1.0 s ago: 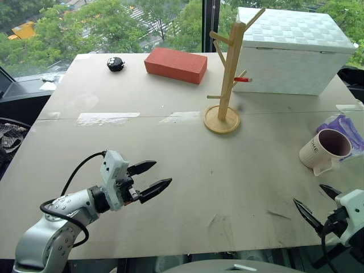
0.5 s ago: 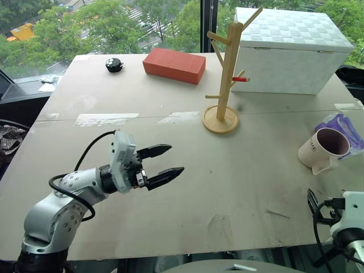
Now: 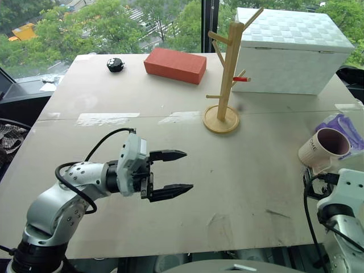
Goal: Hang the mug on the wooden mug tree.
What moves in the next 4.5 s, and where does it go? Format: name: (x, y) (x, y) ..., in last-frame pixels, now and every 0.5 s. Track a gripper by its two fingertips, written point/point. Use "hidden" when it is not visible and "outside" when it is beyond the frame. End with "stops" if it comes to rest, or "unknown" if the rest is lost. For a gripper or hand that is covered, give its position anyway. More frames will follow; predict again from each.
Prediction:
pale pink HOME mug: (324, 150) (324, 150) (322, 148) (322, 148) (315, 145) (298, 132) (269, 109) (243, 97) (230, 97) (233, 100)
left gripper: (187, 154)/(193, 185) (185, 151)/(193, 181) (187, 152)/(195, 183) (190, 155)/(196, 187) (191, 146)/(200, 178) (172, 137)/(185, 163) (142, 135)/(158, 157) (135, 139)/(152, 160) (129, 140)/(146, 162) (127, 140)/(144, 163)
right gripper: (308, 168)/(341, 172) (326, 163)/(346, 165) (332, 159)/(339, 159) (333, 158)/(339, 158) (330, 150)/(336, 150) (315, 131)/(319, 128) (284, 101)/(287, 95) (256, 87)/(258, 82) (244, 87)/(251, 75) (250, 94)/(263, 72)

